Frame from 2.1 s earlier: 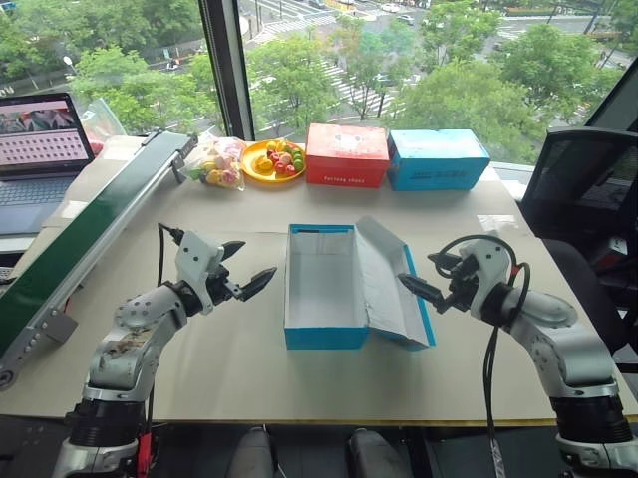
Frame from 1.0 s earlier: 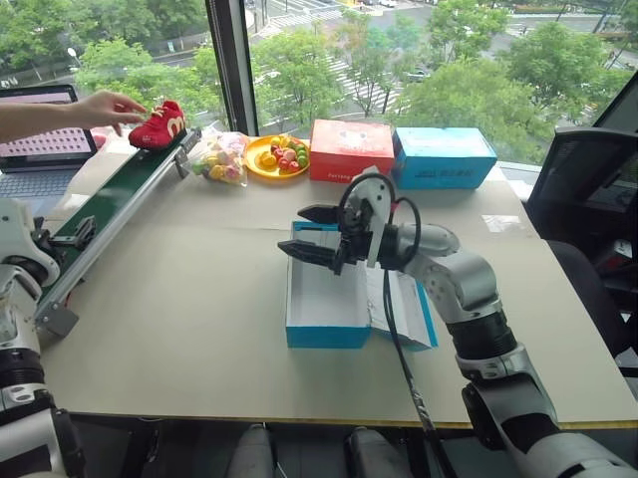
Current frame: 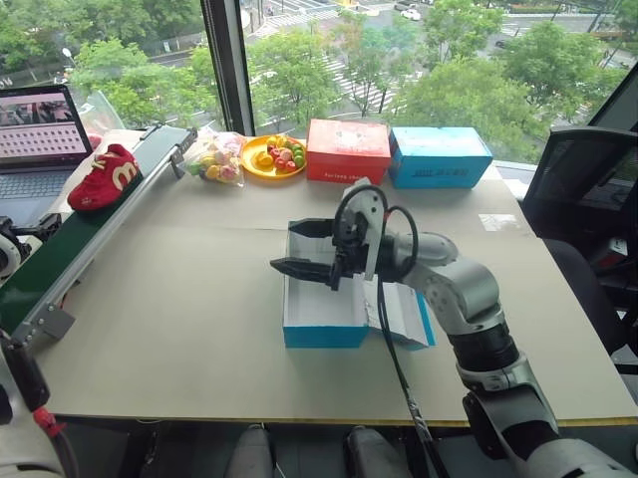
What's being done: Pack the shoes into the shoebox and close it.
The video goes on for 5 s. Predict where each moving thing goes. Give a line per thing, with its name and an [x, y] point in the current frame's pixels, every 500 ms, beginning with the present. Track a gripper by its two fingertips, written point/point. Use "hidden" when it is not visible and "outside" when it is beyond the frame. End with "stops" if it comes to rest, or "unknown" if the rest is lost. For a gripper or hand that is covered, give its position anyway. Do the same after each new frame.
red shoe with cream logo: [105, 180] [75, 213] [42, 249] [49, 262] [116, 239] [264, 201] [325, 184] [339, 177] [351, 170] [348, 219] [361, 286]
blue shoebox with hinged lid: [341, 287] [341, 287] [341, 287] [341, 287] [341, 287] [341, 287] [341, 287] [341, 287] [341, 287] [344, 289] [357, 295]
left gripper: [59, 214]/[8, 218] [49, 229]/[6, 231] [35, 253]/[2, 249] [54, 261]/[28, 256] [116, 240]/[98, 239] [257, 202]/[241, 196] [315, 188]/[296, 182] [296, 195]/[273, 182] [268, 206]/[239, 183] [248, 222]/[213, 194] [261, 248]/[227, 223]
right gripper: [269, 263]/[287, 228] [277, 261]/[296, 227] [282, 264]/[301, 231] [284, 262]/[303, 230] [287, 257]/[307, 226] [329, 206]/[346, 199] [345, 184]/[355, 182] [350, 181]/[360, 177] [359, 177]/[369, 171] [351, 221]/[362, 212] [361, 284]/[368, 272]

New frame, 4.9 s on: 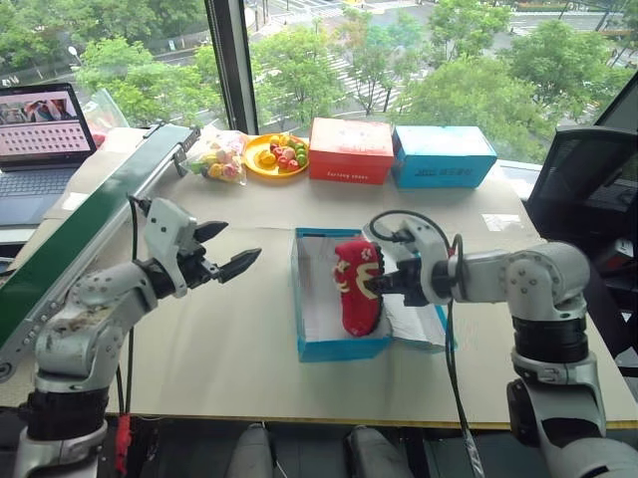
red shoe with cream logo: [360, 285] [364, 291] [349, 293] stops
red shoe with cream logo: hidden hidden hidden [162, 134] [144, 155] [116, 182] [88, 209] [67, 233] [163, 201] [271, 194] [315, 201]
left gripper: [262, 249]/[229, 223] [256, 246]/[220, 221] [217, 236]/[176, 218] [128, 235]/[83, 239] [109, 237]/[62, 246] [107, 240]/[61, 247] [105, 243]/[60, 249] [86, 255]/[43, 254] [178, 220]/[140, 220] [284, 211]/[247, 213] [329, 221]/[292, 221]
right gripper: [364, 285]/[371, 273] [348, 283]/[358, 270] [319, 224]/[345, 211] [300, 238]/[325, 214] [295, 241]/[320, 215] [296, 245]/[321, 218] [297, 248]/[323, 220] [304, 247]/[329, 219] [303, 227]/[329, 211] [317, 206]/[331, 204] [328, 200]/[339, 198]

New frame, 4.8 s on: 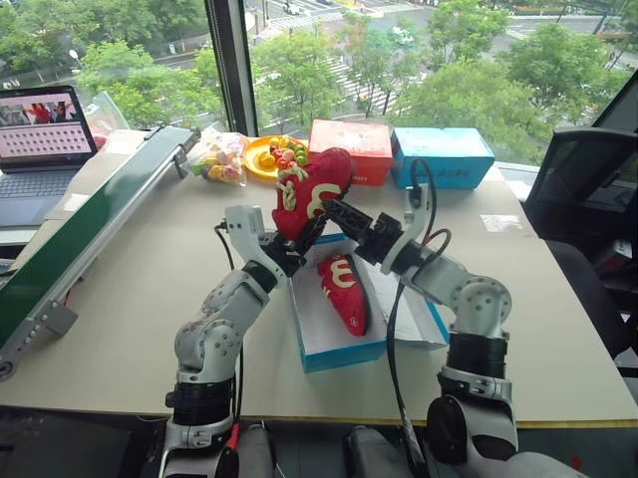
red shoe with cream logo: [312, 195] [319, 209] [322, 241] [325, 272] [328, 297] [327, 312] [327, 319] [327, 319] [327, 319] hidden hidden
left gripper: [326, 215]/[288, 215] [334, 231]/[297, 229] [300, 268]/[271, 253] [267, 304]/[245, 277] [247, 313]/[230, 275] [250, 313]/[238, 266] [254, 313]/[247, 262] [261, 305]/[264, 256] [266, 294]/[276, 248] [267, 283]/[276, 238] [268, 272]/[272, 225]
right gripper: [322, 203]/[334, 200] [336, 195]/[347, 194] [336, 223]/[346, 221] [337, 252]/[346, 247] [334, 278]/[343, 270] [329, 296]/[338, 284] [322, 278]/[340, 260] [372, 288]/[390, 274] [404, 338]/[421, 333] [387, 338]/[404, 336] [363, 302]/[376, 300]

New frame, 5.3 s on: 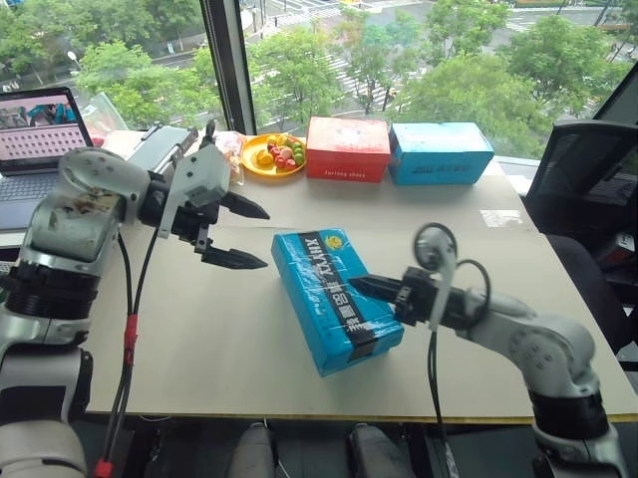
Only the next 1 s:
left gripper: [268, 265]/[270, 218] [264, 285]/[260, 238] [263, 315]/[255, 270]
right gripper: [348, 281]/[359, 278] [323, 279]/[339, 269] [357, 314]/[362, 290]

